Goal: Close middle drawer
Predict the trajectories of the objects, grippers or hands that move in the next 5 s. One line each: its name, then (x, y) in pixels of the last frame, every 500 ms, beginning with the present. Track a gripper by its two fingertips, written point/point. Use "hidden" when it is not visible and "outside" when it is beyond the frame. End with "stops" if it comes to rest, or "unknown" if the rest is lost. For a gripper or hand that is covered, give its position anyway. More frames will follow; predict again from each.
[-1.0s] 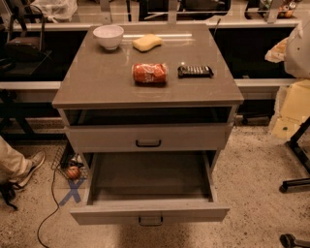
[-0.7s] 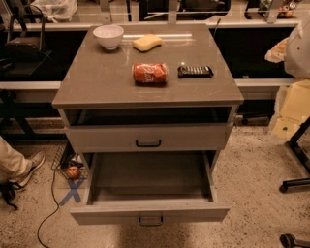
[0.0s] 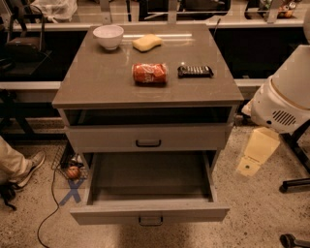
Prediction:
gray drawer with black handle: (150, 186) (150, 186) (150, 186) (150, 186) (150, 186) (150, 186) (150, 186) (150, 185) (150, 185) (150, 180) (150, 176)
robot gripper with yellow fingers: (243, 178)/(239, 166) (236, 183)/(233, 172) (217, 198)/(216, 188) (199, 212)/(198, 205) (187, 223)/(187, 217) (188, 226)/(187, 220) (188, 228)/(188, 222) (189, 229)/(188, 223) (189, 230)/(188, 224) (190, 226)/(189, 220) (191, 215)/(190, 208)

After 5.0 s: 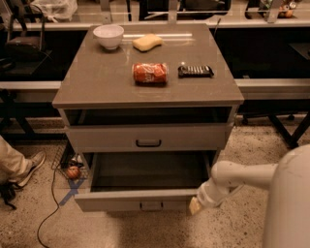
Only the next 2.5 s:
gray drawer with black handle: (150, 176) (149, 166) (149, 160) (149, 157) stops
robot gripper with yellow fingers: (191, 215)/(190, 208) (192, 199)/(191, 193) (192, 187)/(191, 182) (192, 180)/(191, 174) (193, 176)/(192, 171) (193, 176)/(192, 171)

